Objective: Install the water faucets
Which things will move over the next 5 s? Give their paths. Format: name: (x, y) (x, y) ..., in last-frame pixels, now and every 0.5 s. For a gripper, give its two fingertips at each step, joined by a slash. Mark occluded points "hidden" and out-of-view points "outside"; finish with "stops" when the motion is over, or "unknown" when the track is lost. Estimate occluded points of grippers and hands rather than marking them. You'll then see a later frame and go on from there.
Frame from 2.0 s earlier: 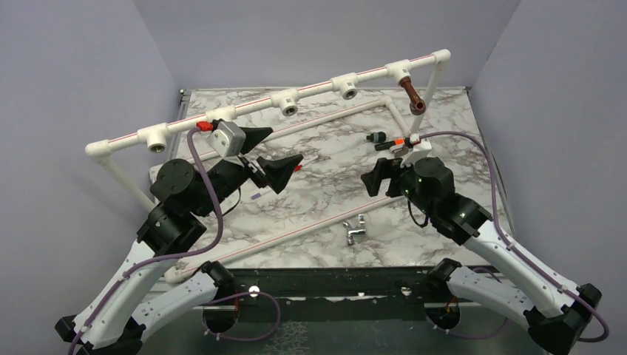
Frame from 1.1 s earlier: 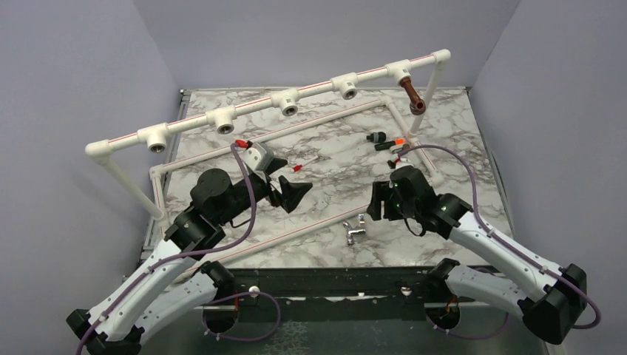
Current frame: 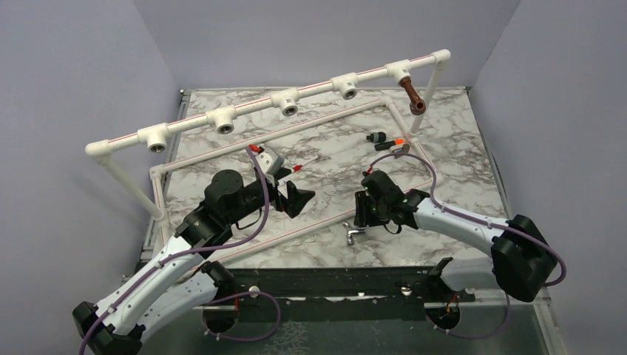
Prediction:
chrome faucet: (355, 229) (355, 229) (355, 227) (352, 221) (338, 226) (326, 230) (327, 231) (326, 231) (314, 223) (304, 214) (303, 217)
robot's left gripper: (293, 171)/(315, 192) (294, 172)/(316, 194) (295, 173)/(317, 194) (297, 180)/(319, 195) (306, 204)/(325, 215) (305, 213)/(320, 226) (310, 218)/(318, 235) (319, 217)/(319, 236) (318, 220)/(308, 249) (316, 229)/(305, 253) (312, 237)/(309, 244)
robot's right gripper: (356, 221)/(368, 220) (359, 222)/(363, 221) (360, 218)/(363, 218) (356, 210)/(358, 209) (336, 212)/(338, 210) (322, 218)/(323, 215) (323, 225)/(323, 220) (322, 225)/(322, 220) (312, 217)/(311, 212) (300, 205)/(298, 200) (299, 207)/(298, 202)

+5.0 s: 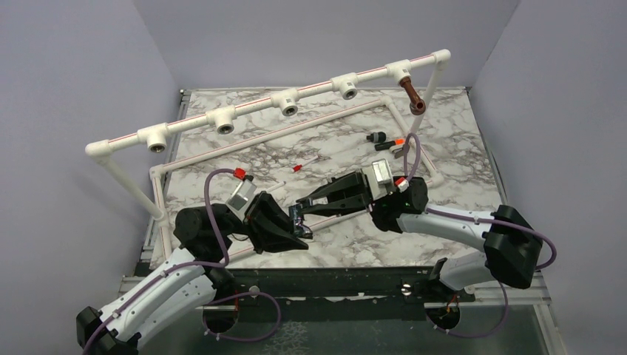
chrome faucet: (303, 217) (301, 219) (314, 208) (314, 193) (310, 194) (309, 196) (308, 196) (307, 195) (307, 193) (307, 192) (312, 196)
robot's left gripper: (312, 238)/(309, 244) (311, 239)/(309, 246) (322, 227)/(321, 233) (321, 207)/(322, 213) (312, 205)/(314, 210) (311, 206)/(313, 212) (312, 207)/(314, 212) (311, 206)/(313, 211) (311, 204)/(313, 209) stops
robot's right gripper: (300, 207)/(298, 202) (324, 223)/(322, 191) (335, 212)/(339, 182) (336, 221)/(344, 200) (330, 218)/(338, 205) (322, 213)/(326, 203) (315, 206)/(318, 198) (311, 205)/(314, 199) (310, 203)/(312, 199) (309, 204)/(311, 202) (313, 207)/(314, 204)

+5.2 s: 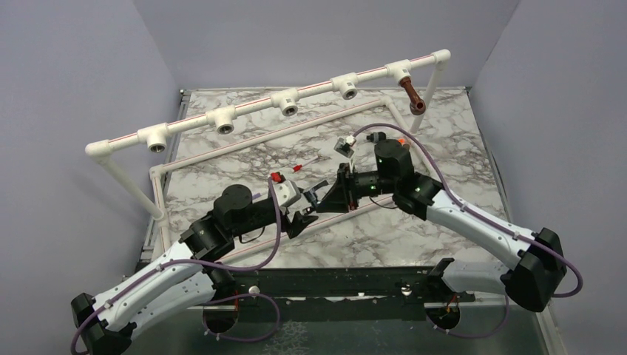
chrome faucet: (313, 198) (333, 196) (351, 184) (361, 155) (365, 133) (364, 121) (359, 119) (359, 115) (356, 109) stops
robot's left gripper: (305, 192)/(318, 217) (309, 191)/(321, 219) (321, 167)/(334, 197) (320, 104)/(344, 126) (251, 70)/(280, 74) (232, 74)/(259, 74) (227, 74)/(253, 74) (226, 72)/(254, 74) (225, 72)/(253, 74) (220, 73)/(248, 73) (217, 77)/(245, 77)
robot's right gripper: (317, 209)/(318, 206) (333, 208)/(335, 204) (350, 191)/(352, 186) (360, 157)/(365, 153) (363, 135)/(369, 132) (357, 125)/(363, 121) (354, 123)/(361, 120) (357, 122)/(363, 118) (351, 117)/(357, 113) stops

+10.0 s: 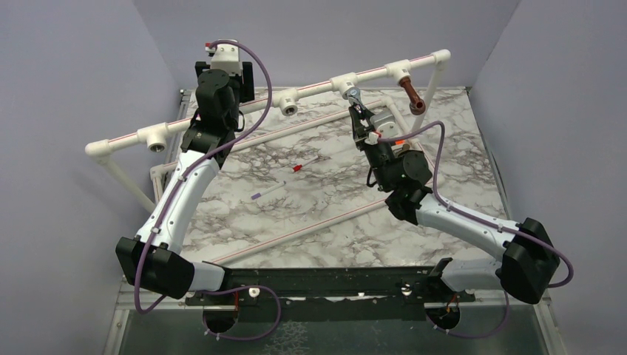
robot's right gripper: (352, 105)/(358, 103) (351, 104)/(357, 102) (352, 103)/(358, 103) (352, 102)/(354, 104) (352, 100)/(351, 104) (351, 99)/(349, 103) (351, 98)/(346, 109) (352, 103)/(350, 121) (360, 122)/(369, 134) (368, 143)/(394, 134) (370, 142)/(395, 120)

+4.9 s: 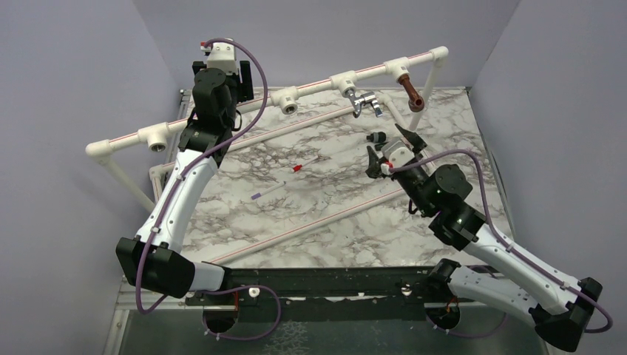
robot's right gripper: (368, 145)/(394, 124) (364, 134)/(381, 111) (359, 117)/(367, 99) (357, 105)/(360, 95) (356, 103)/(358, 98) (353, 104)/(359, 99) (352, 103)/(358, 101) (352, 102)/(360, 102) (353, 94)/(377, 91) (350, 95)/(378, 87) (343, 101)/(362, 94)

